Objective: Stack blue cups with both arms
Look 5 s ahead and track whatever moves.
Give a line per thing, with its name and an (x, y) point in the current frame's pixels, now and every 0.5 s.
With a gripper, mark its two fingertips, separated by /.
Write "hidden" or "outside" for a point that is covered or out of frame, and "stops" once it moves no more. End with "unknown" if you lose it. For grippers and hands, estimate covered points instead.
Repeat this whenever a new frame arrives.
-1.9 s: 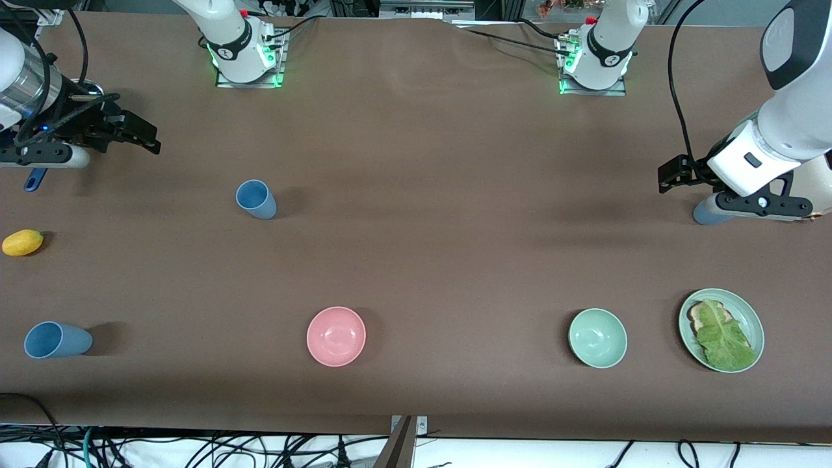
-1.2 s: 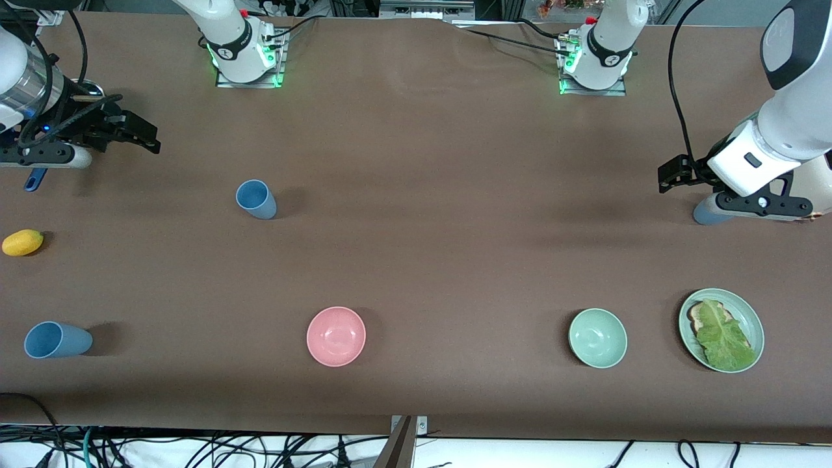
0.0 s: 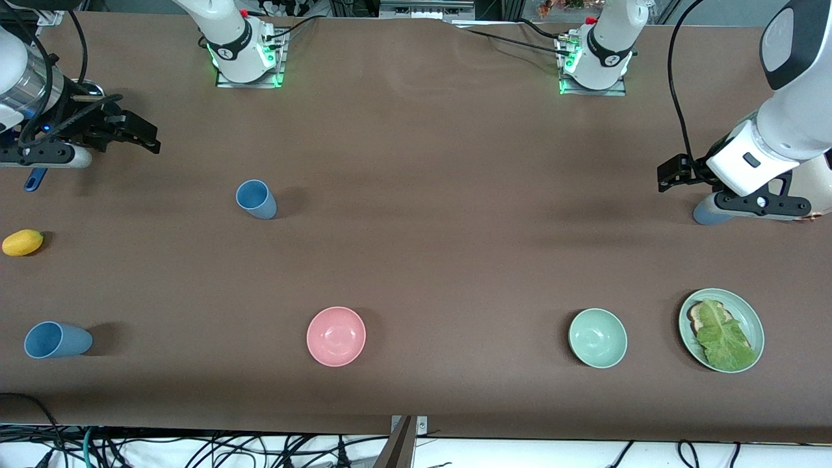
light blue cup: (719, 205) (719, 205) (719, 205) (719, 205) (719, 205) (719, 205) (719, 205) (701, 202) (683, 199) (665, 195) (563, 189)
robot's left gripper: (661, 186)/(711, 191) (662, 186)/(712, 191) (662, 186)/(712, 191) (706, 195)/(754, 200) (751, 210)/(797, 214) (743, 206)/(779, 216) (731, 207)/(752, 214) (733, 207)/(733, 207) (745, 210)/(745, 210) (686, 199)/(687, 199) (558, 174)/(558, 174)

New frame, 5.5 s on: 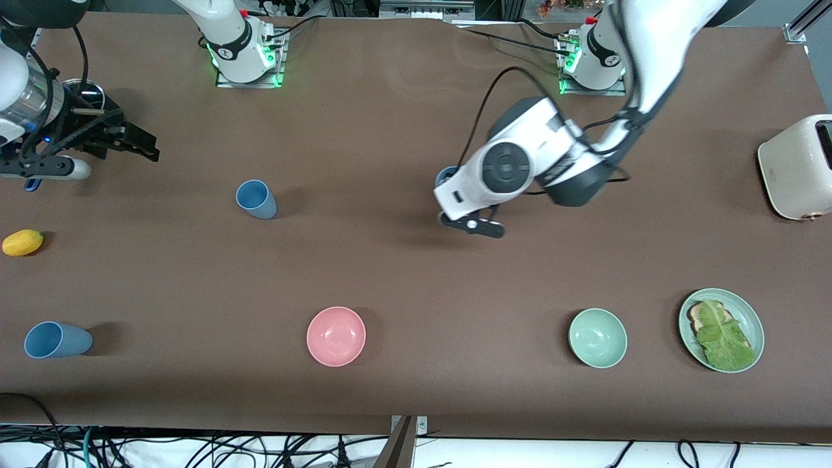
light blue cup: (450, 183) hidden hidden (426, 211) stops
blue cup: (256, 199) (256, 199) (256, 199) (256, 199) (256, 199) (256, 199) (255, 201) (256, 203) (284, 199) (341, 190) (402, 179)
robot's left gripper: (470, 189)/(470, 189) (437, 200)/(437, 200) (439, 212)/(440, 212) (446, 206)/(473, 213) (516, 206)/(562, 208) (633, 230)/(681, 232) (676, 231)/(725, 237) (674, 230)/(723, 234) (694, 230)/(743, 232) (698, 192)/(747, 193) (697, 191)/(746, 193)
robot's right gripper: (108, 155)/(156, 157) (121, 165)/(168, 166) (156, 182)/(201, 176) (191, 208)/(230, 204) (211, 210)/(245, 206) (215, 206)/(247, 202) (228, 205)/(238, 204) (238, 203)/(240, 203) (253, 201)/(255, 201) (326, 180)/(329, 180) (383, 173)/(385, 173)

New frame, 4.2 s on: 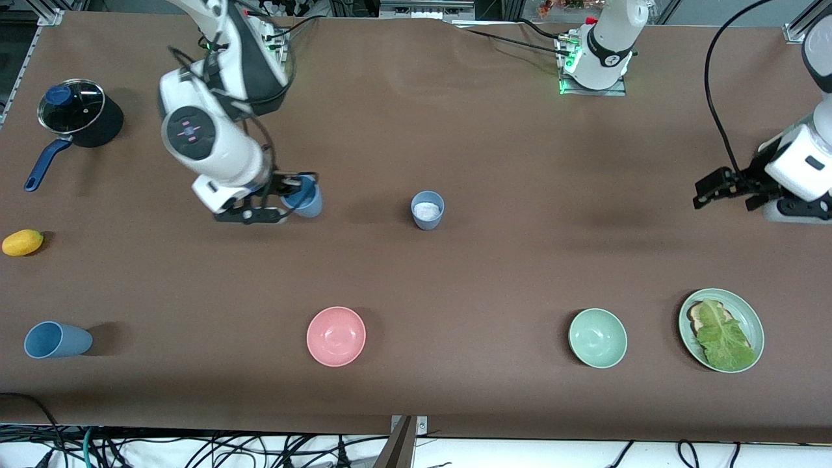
blue cup: (303, 196) (365, 186) (408, 178) (421, 176) (429, 180) (431, 184) (430, 187) (430, 190) (430, 193) (429, 202) (429, 202)
robot's left gripper: (696, 206)/(745, 208) (698, 191)/(747, 193) stops
robot's right gripper: (282, 194)/(284, 194) (353, 176)/(355, 176) (393, 170)/(395, 171) (403, 170)/(405, 171) (411, 174)/(413, 174) (414, 177)/(416, 178) (412, 179)/(414, 180) (413, 182)/(415, 183) (412, 184)/(414, 185) (405, 182)/(421, 189) (387, 186)/(410, 195)

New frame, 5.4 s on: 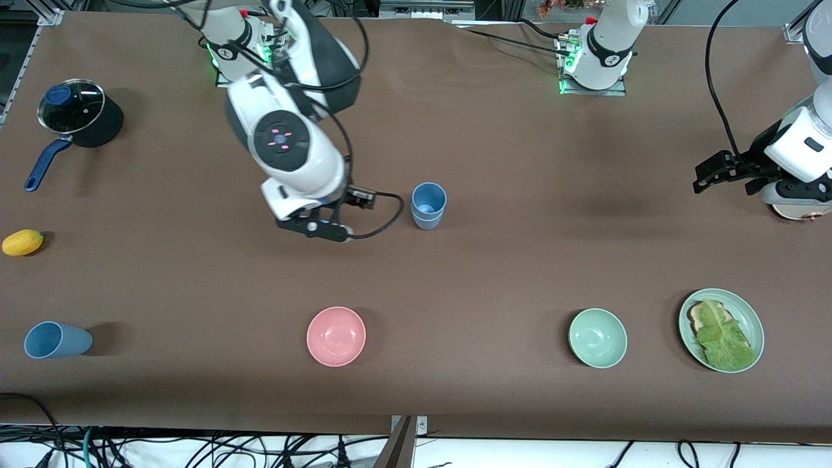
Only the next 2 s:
robot's right gripper: (330, 197)/(360, 204) (247, 189)/(287, 193) (176, 166)/(220, 167) (143, 171)/(188, 170) (124, 168)/(171, 167)

